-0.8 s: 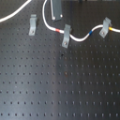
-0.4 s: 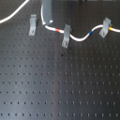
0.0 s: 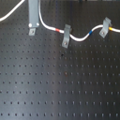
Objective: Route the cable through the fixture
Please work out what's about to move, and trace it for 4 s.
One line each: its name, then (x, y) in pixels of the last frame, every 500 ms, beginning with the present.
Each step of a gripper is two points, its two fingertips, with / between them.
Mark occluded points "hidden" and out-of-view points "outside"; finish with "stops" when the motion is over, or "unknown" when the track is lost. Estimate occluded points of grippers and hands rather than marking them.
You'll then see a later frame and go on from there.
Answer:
white cable with colored bands: (56, 30) (57, 30) (57, 30) (57, 31) (57, 32) (58, 33) (58, 34) stops
robot gripper: outside (34, 1)/(35, 1) (30, 1)/(32, 0) (27, 1)/(29, 0) (26, 4)/(27, 3) (24, 7)/(26, 7) (23, 12)/(25, 11) (23, 14)/(25, 13) (24, 19)/(26, 17)

